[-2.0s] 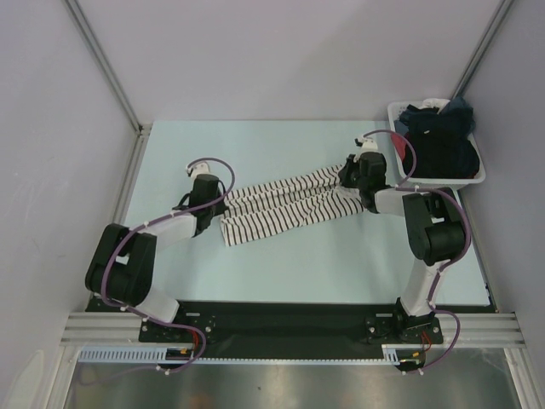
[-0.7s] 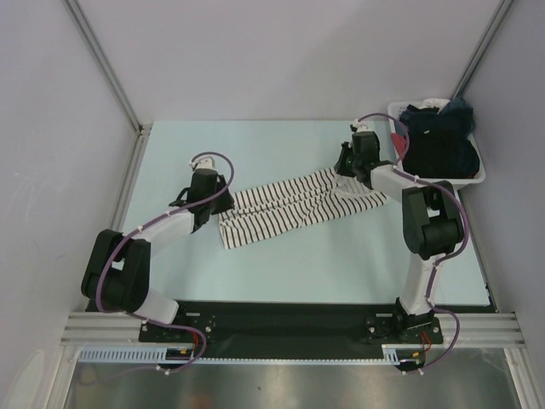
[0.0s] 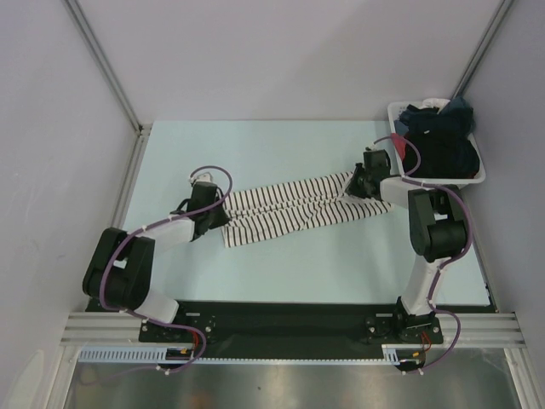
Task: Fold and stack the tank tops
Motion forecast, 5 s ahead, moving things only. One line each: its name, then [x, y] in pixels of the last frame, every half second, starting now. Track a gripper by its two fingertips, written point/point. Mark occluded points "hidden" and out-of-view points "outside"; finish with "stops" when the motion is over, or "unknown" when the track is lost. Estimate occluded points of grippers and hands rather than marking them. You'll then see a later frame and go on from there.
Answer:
black-and-white striped tank top: [303, 208] [303, 208] [301, 207] [297, 207] [298, 211] [304, 218] [308, 222] [308, 222] [308, 222] [309, 218] [310, 207]
robot's left gripper: [224, 218]/[226, 217] [202, 201]/[222, 193] [218, 201]/[227, 197] [224, 199]/[224, 199] [228, 237]/[228, 237] [254, 272]/[254, 272] [254, 276]/[277, 269] [231, 239]/[256, 232] [259, 208]/[281, 205] [263, 211]/[277, 209] [258, 224]/[273, 222]
robot's right gripper: [348, 190]/[349, 191] [361, 185]/[377, 194] [364, 207]/[375, 216] [366, 207]/[371, 212] [358, 173]/[365, 179] [340, 153]/[347, 159] [334, 148]/[346, 156] [342, 154]/[356, 162] [344, 204]/[357, 210] [337, 197]/[344, 200] [336, 174]/[337, 174]

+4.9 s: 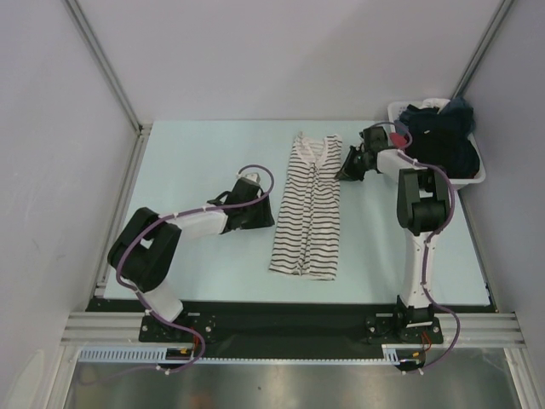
black-and-white striped tank top: [309, 208] [311, 203] [311, 203] [311, 203] [311, 203] [311, 203] [311, 204] [311, 204] [312, 193] [312, 182] [312, 178]
robot's left gripper: [258, 224]/[273, 222] [242, 225]/[267, 222] [230, 233]/[253, 230] [237, 244]/[257, 241] [259, 255]/[281, 256] [266, 258]/[284, 259] [278, 264]/[278, 264] [277, 266]/[277, 266] [284, 225]/[284, 225] [280, 189]/[280, 189] [282, 175]/[282, 175]
robot's right gripper: [337, 178]/[337, 178] [339, 176]/[351, 182] [351, 226]/[363, 231] [350, 241]/[364, 246] [338, 257]/[352, 261] [337, 267]/[348, 270] [337, 269]/[337, 269] [342, 264]/[342, 264] [337, 233]/[337, 233] [339, 192]/[339, 192] [338, 176]/[338, 176]

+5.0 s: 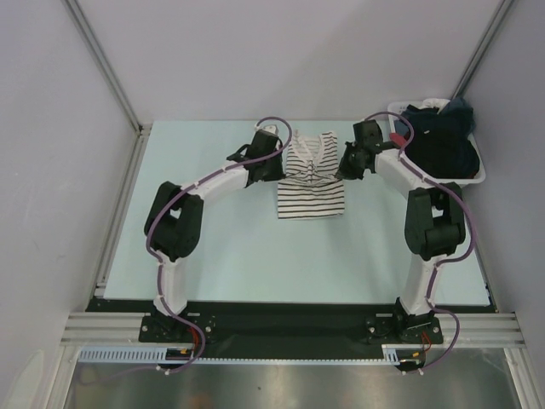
robot's left gripper: [282, 175]/[282, 175] [287, 165]/[287, 165] [276, 175]/[290, 172] [261, 184]/[285, 180] [266, 197]/[288, 195] [282, 187]/[303, 186] [285, 187]/[306, 187] [274, 199]/[296, 199] [270, 211]/[287, 210] [275, 217]/[287, 215] [284, 216]/[284, 216]
robot's right gripper: [338, 176]/[338, 176] [338, 172]/[338, 172] [335, 173]/[346, 179] [339, 188]/[351, 193] [331, 198]/[342, 201] [331, 202]/[335, 204] [330, 215]/[339, 219] [338, 213]/[347, 218] [341, 215]/[344, 217] [340, 218]/[341, 219] [338, 220]/[339, 221]

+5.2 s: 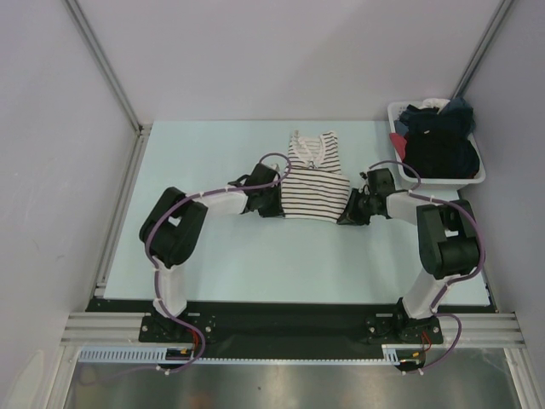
black-and-white striped tank top: [315, 179] [306, 191] [298, 205] [295, 228] [294, 229] [293, 215] [292, 209] [291, 204] stops
robot's left gripper: [284, 216]/[284, 216] [278, 223]/[278, 223] [268, 253]/[268, 253] [264, 275]/[264, 275] [261, 273]/[261, 273] [261, 237]/[261, 237] [264, 210]/[264, 210] [262, 187]/[262, 187] [258, 179]/[264, 177] [245, 175]/[265, 171] [283, 184]/[290, 182]
robot's right gripper: [338, 222]/[339, 222] [338, 225]/[338, 225] [335, 248]/[335, 248] [332, 273]/[332, 273] [332, 262]/[332, 262] [330, 230]/[330, 230] [331, 199]/[331, 199] [324, 182]/[324, 182] [317, 172]/[322, 175] [322, 180]/[326, 181] [293, 199]/[293, 199]

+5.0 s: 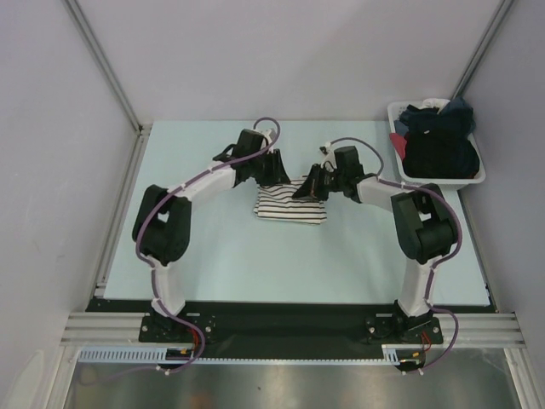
robot's left gripper: [282, 183]/[289, 182] [275, 184]/[280, 182] [264, 175]/[275, 172] [282, 201]/[285, 200] [276, 230]/[276, 230] [275, 228]/[275, 228] [280, 194]/[281, 194] [275, 222]/[275, 222] [262, 216]/[276, 210] [250, 186]/[267, 182] [250, 189]/[266, 187]
robot's right gripper: [294, 197]/[294, 197] [295, 217]/[295, 217] [287, 184]/[287, 184] [269, 191]/[269, 191] [269, 193]/[269, 193] [270, 193]/[270, 193] [266, 183]/[266, 183] [267, 191]/[267, 191] [268, 175]/[274, 181] [302, 161]/[309, 164] [314, 184]/[323, 186]

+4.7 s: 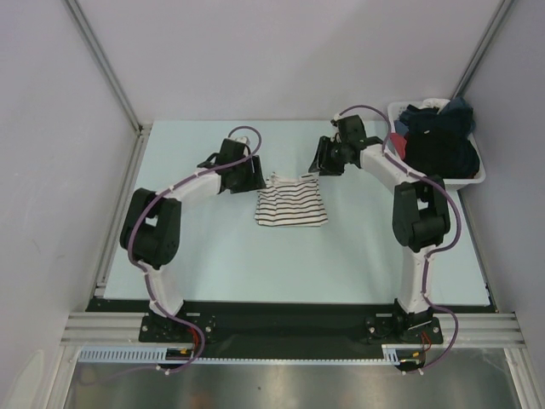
black-and-white striped tank top: [291, 202] [291, 202] [291, 202] [289, 203] [289, 201] [289, 197] [294, 185] stops
robot's left gripper: [249, 190]/[265, 187] [252, 188]/[266, 187] [258, 188]/[263, 188] [260, 186]/[260, 186] [261, 172]/[261, 172] [264, 170]/[264, 170] [277, 158]/[277, 158] [255, 166]/[273, 162] [262, 160]/[277, 158] [271, 170]/[276, 169] [269, 167]/[271, 167]
robot's right gripper: [310, 171]/[319, 174] [313, 185]/[322, 187] [315, 183]/[315, 183] [316, 186]/[316, 186] [319, 182]/[319, 182] [323, 178]/[323, 178] [325, 165]/[326, 166] [322, 179]/[332, 183] [320, 176]/[331, 180] [321, 179]/[328, 183] [324, 183]/[324, 183]

